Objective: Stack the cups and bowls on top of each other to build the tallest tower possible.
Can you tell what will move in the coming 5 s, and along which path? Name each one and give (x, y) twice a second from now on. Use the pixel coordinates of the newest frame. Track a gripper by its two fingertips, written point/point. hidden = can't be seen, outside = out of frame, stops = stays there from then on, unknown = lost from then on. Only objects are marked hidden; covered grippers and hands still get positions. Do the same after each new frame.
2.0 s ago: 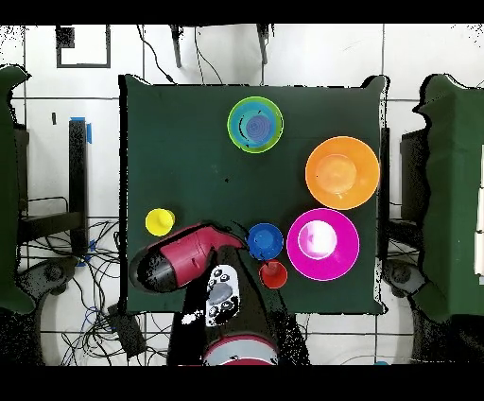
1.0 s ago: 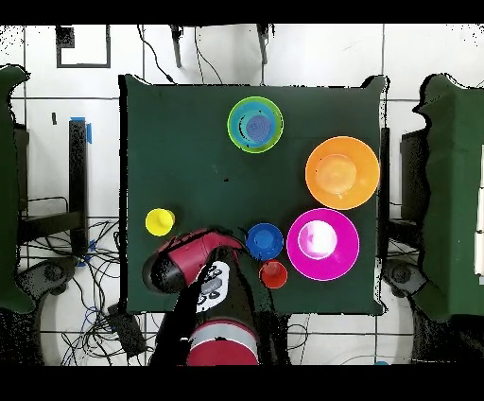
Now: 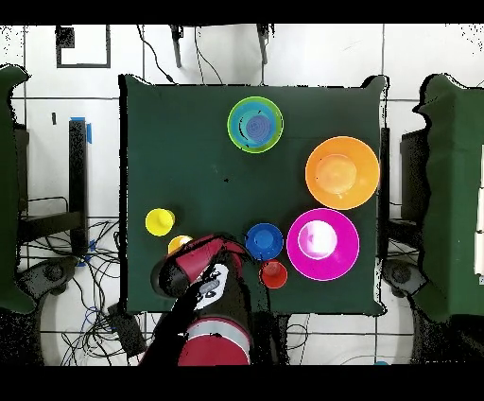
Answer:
gripper: (214, 241)/(214, 241) (212, 231)/(212, 231) (200, 218)/(215, 218) (195, 218)/(210, 218) (184, 223)/(199, 222) (178, 230)/(192, 229) (181, 245)/(196, 245) (185, 254)/(200, 254) (179, 247)/(194, 247) (169, 247)/(184, 246) (169, 251)/(184, 250)

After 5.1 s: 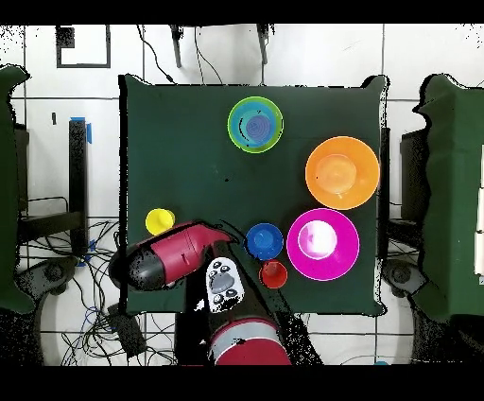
small orange cup: hidden hidden hidden hidden hidden hidden hidden (192, 236) (192, 227) (190, 213) (194, 202)
gripper: (169, 251)/(184, 250) (177, 253)/(192, 252) (184, 259)/(199, 258) (185, 265)/(199, 264) (187, 260)/(200, 258) (198, 253)/(200, 253) (198, 253)/(199, 252) (201, 240)/(201, 240) (210, 222)/(210, 222) (204, 210)/(204, 210) (206, 198)/(206, 198)

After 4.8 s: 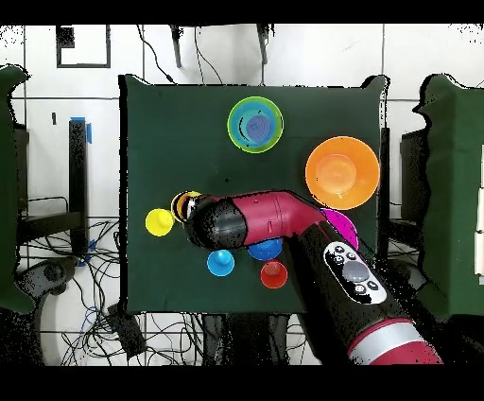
small orange cup: (188, 207) (200, 197) (205, 190) (207, 173) (221, 155) (237, 143) (249, 132) (259, 124) (265, 122) stops
gripper: (203, 203)/(203, 203) (213, 196)/(213, 196) (220, 188)/(220, 188) (222, 169)/(222, 169) (236, 151)/(236, 151) (254, 140)/(254, 140) (262, 130)/(262, 130) (272, 119)/(272, 119) stops

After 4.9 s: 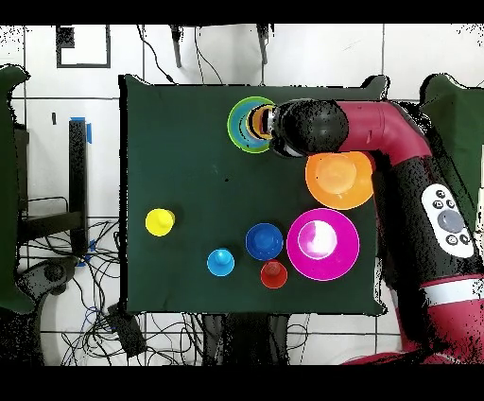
small orange cup: (263, 123) (261, 125) (258, 126) (258, 126) (258, 127) (261, 129) (264, 131) (265, 131) stops
gripper: (276, 119)/(276, 119) (272, 122)/(272, 122) (268, 122)/(268, 122) (267, 123)/(267, 123) (267, 124)/(267, 124) (270, 126)/(270, 126) (274, 128)/(274, 128) (275, 128)/(275, 128) (275, 128)/(275, 128) (274, 130)/(274, 130) (272, 133)/(272, 133)

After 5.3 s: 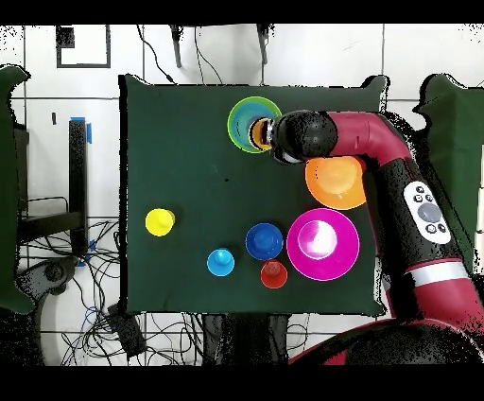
gripper: (274, 131)/(274, 131) (278, 126)/(278, 126) (272, 125)/(286, 125) (272, 124)/(287, 124) (274, 122)/(289, 123) (284, 118)/(301, 119) (289, 113)/(307, 113) (268, 131)/(285, 130) (231, 157)/(248, 153) (208, 179)/(224, 176) (218, 198)/(234, 196)

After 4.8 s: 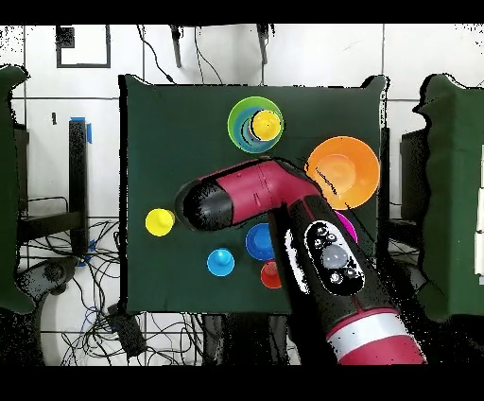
dark blue cup: (265, 241) (265, 241) (265, 241) hidden hidden (265, 241) (270, 243) (276, 240) (281, 230) (280, 220) (273, 212)
red cup: (274, 274) (274, 274) (274, 274) (274, 274) (274, 274) (274, 274) (274, 289) (274, 300) stops
gripper: (211, 191)/(227, 188) (227, 205)/(243, 204) (240, 215)/(255, 215) (244, 226)/(258, 226) (240, 237)/(254, 237) (242, 245)/(255, 244) (255, 244)/(255, 244) (257, 244)/(257, 244) (262, 229)/(262, 229) (259, 221)/(259, 221) (251, 210)/(251, 210)

